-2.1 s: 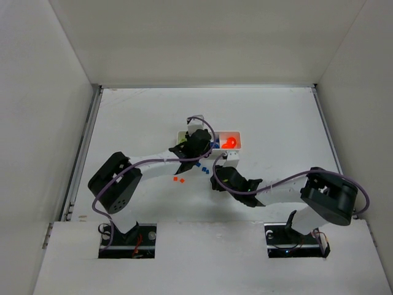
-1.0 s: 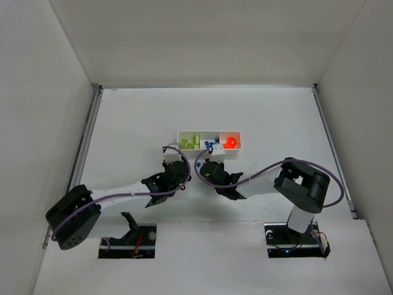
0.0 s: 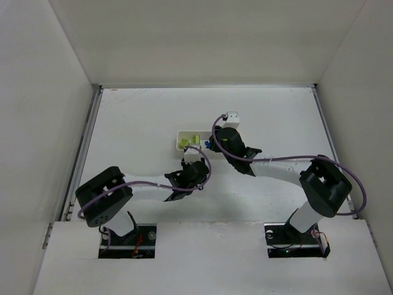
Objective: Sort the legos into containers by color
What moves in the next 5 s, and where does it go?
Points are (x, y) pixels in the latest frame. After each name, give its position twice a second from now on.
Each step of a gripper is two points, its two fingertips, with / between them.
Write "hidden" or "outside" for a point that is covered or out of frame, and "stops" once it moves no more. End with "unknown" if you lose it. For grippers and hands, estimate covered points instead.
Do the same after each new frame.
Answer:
small blue lego: hidden hidden hidden hidden (198, 165) hidden hidden hidden (202, 146) stops
robot's left gripper: (197, 170)/(205, 170) (203, 168)/(209, 168) (206, 168)/(209, 168) (212, 142)/(217, 142) (198, 144)/(204, 144) (163, 161)/(170, 160) (159, 161)/(165, 159) (159, 161)/(165, 159) (162, 164)/(169, 162) (168, 179)/(175, 178) (172, 178)/(178, 177)
robot's right gripper: (210, 138)/(216, 138) (221, 150)/(227, 150) (228, 156)/(233, 157) (228, 160)/(233, 161) (217, 172)/(222, 171) (198, 169)/(206, 168) (194, 165)/(200, 164) (200, 165)/(203, 164) (209, 143)/(212, 143) (208, 136)/(217, 136) (206, 155)/(214, 154)

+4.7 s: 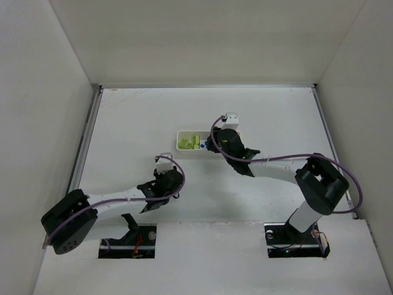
robot's left gripper: (170, 180)/(177, 179) (173, 176)/(178, 176) (174, 177)/(179, 176) (175, 176)/(178, 176) (188, 162)/(192, 162) (175, 174)/(182, 173) (176, 179)/(182, 178) (176, 179)/(180, 179) (204, 150)/(208, 150) (225, 138)/(230, 138) (218, 138)/(226, 137)
robot's right gripper: (208, 138)/(217, 138) (208, 155)/(216, 154) (206, 164)/(214, 163) (210, 165)/(218, 164) (219, 169)/(227, 169) (218, 173)/(226, 173) (218, 173)/(225, 173) (218, 171)/(225, 171) (229, 169)/(234, 170) (237, 171)/(241, 172) (228, 179)/(232, 179)

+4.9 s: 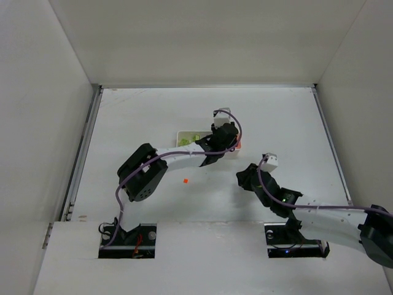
robot's left gripper: (226, 137)/(234, 136) (187, 142)/(195, 141) (156, 156)/(164, 153) (153, 159)/(161, 156) (152, 159)/(159, 156) (151, 160)/(159, 157) (149, 159)/(156, 156) (152, 164)/(162, 160) (154, 165)/(166, 160) (148, 166)/(169, 158) (146, 168)/(166, 159)
robot's right gripper: (237, 173)/(241, 174) (202, 180)/(209, 179) (182, 181)/(190, 179) (177, 181)/(185, 179) (180, 183)/(187, 180) (179, 182)/(183, 181) (186, 185)/(188, 184) (213, 152)/(216, 152) (229, 137)/(236, 138) (243, 133)/(261, 139) (270, 143)/(285, 154)

